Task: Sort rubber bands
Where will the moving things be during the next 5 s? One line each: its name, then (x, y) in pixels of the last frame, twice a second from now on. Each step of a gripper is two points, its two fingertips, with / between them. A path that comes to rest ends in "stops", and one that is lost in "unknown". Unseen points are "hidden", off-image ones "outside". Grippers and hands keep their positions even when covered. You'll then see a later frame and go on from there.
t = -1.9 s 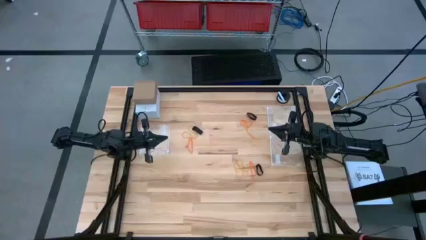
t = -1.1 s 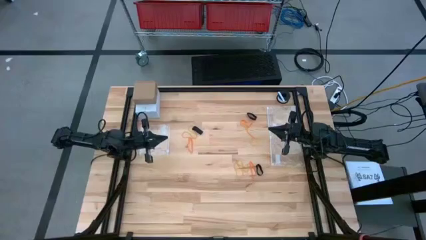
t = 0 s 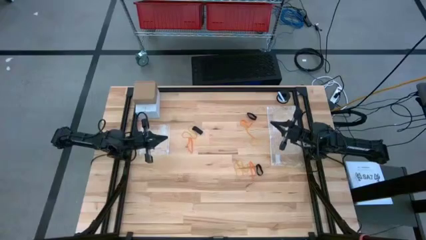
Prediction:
robot's right gripper: (270, 122)/(270, 122) (272, 121)/(272, 121) (275, 112)/(275, 112) (261, 115)/(262, 114) (263, 123)/(268, 120) (267, 124)/(272, 122) (271, 123)/(272, 123) (262, 119)/(262, 119) (255, 121)/(255, 121) (239, 127)/(239, 127) (226, 132)/(226, 132)

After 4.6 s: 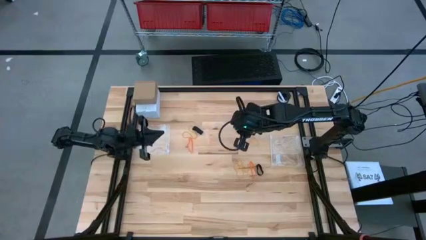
clear plastic zip bag: hidden hidden hidden (217, 138) (217, 138) (218, 144) (224, 153) (224, 148) (224, 148) (224, 148) (216, 147)
robot's left gripper: (165, 133)/(166, 134) (171, 135)/(171, 140) (186, 133)/(187, 139) (197, 132)/(198, 138) (196, 135)/(196, 141) (193, 138)/(193, 144) (197, 144)/(196, 150) (194, 137)/(194, 143) (193, 138)/(194, 144) (194, 138)/(194, 144) (188, 139)/(187, 145)
robot's right gripper: (235, 129)/(235, 129) (225, 132)/(225, 132) (222, 135)/(222, 135) (222, 137)/(222, 137) (222, 137)/(222, 137) (222, 137)/(222, 137) (226, 135)/(226, 135) (218, 163)/(219, 157) (218, 168)/(220, 162) (222, 163)/(222, 162) (218, 158)/(218, 157)

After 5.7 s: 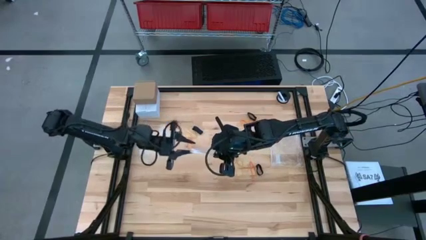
clear plastic zip bag: (208, 151) (208, 151) (209, 149) (210, 146) (210, 145) (211, 143) (211, 139) stops
robot's left gripper: (195, 145)/(194, 153) (195, 149)/(194, 155) (195, 152)/(195, 152) (196, 145)/(196, 146) (197, 146)/(197, 146) (197, 144)/(197, 144) (198, 140)/(198, 140) (197, 136)/(197, 136) stops
robot's right gripper: (214, 157)/(214, 157) (214, 156)/(214, 156) (214, 157)/(214, 157) (210, 149)/(210, 143) (200, 146)/(201, 139) (197, 146)/(198, 142) (205, 144)/(205, 143) (220, 145)/(220, 145) (230, 149)/(230, 148) (214, 148)/(216, 143) (212, 138)/(212, 138)

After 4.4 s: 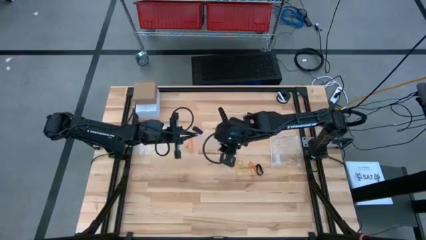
robot's right gripper: (219, 149)/(220, 144) (211, 138)/(211, 138) (212, 136)/(212, 136) (213, 137)/(213, 137) (214, 138)/(214, 138) (212, 141)/(212, 141) (210, 137)/(210, 137) (207, 139)/(207, 139) (206, 141)/(207, 139) (208, 137)/(210, 133) (203, 136)/(203, 136)

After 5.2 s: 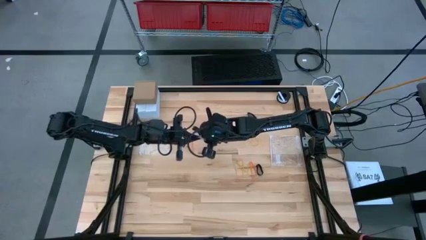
black rubber band: (252, 116) hidden hidden hidden hidden hidden hidden hidden (211, 127) (210, 133) (213, 140)
robot's right gripper: (202, 137)/(202, 137) (200, 147)/(203, 139) (206, 145)/(208, 137) (228, 129)/(232, 121) (250, 124)/(255, 118) (252, 121)/(257, 116) (253, 118)/(253, 118) (235, 111)/(235, 111) (216, 132)/(216, 132) (216, 136)/(216, 136) (220, 140)/(221, 138)

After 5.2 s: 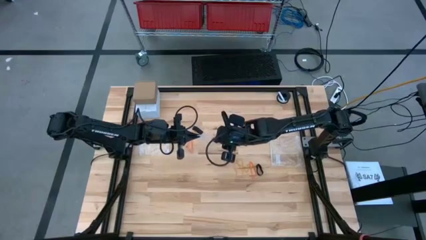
clear plastic zip bag: (215, 141) (215, 141) (215, 140) (215, 140) (215, 139) (215, 139) (215, 139) (215, 140) (215, 140) (214, 140) (204, 129)
black rubber band: (215, 142) (215, 142) (215, 142) (215, 142) (215, 142) (215, 142) (215, 142) (215, 142) (215, 142) (214, 142) (205, 130)
black rubber band: (259, 169) (259, 169) hidden hidden hidden hidden (215, 127) (215, 131) (215, 136) (214, 141) (207, 130)
robot's left gripper: (199, 136)/(199, 136) (199, 136)/(199, 136) (199, 136)/(199, 136) (199, 135)/(199, 135) (199, 135)/(199, 135) (199, 135)/(199, 135) (199, 136)/(199, 136) (199, 136)/(199, 136) (199, 135)/(199, 136) (199, 135)/(199, 136) (194, 125)/(194, 126)
robot's right gripper: (220, 142)/(221, 137) (232, 140)/(234, 133) (252, 170)/(259, 165) (255, 177)/(264, 173) (260, 173)/(261, 172) (258, 166)/(258, 166) (226, 135)/(226, 135) (218, 136)/(218, 136) (219, 140)/(219, 140) (216, 141)/(218, 134) (224, 139)/(227, 130)

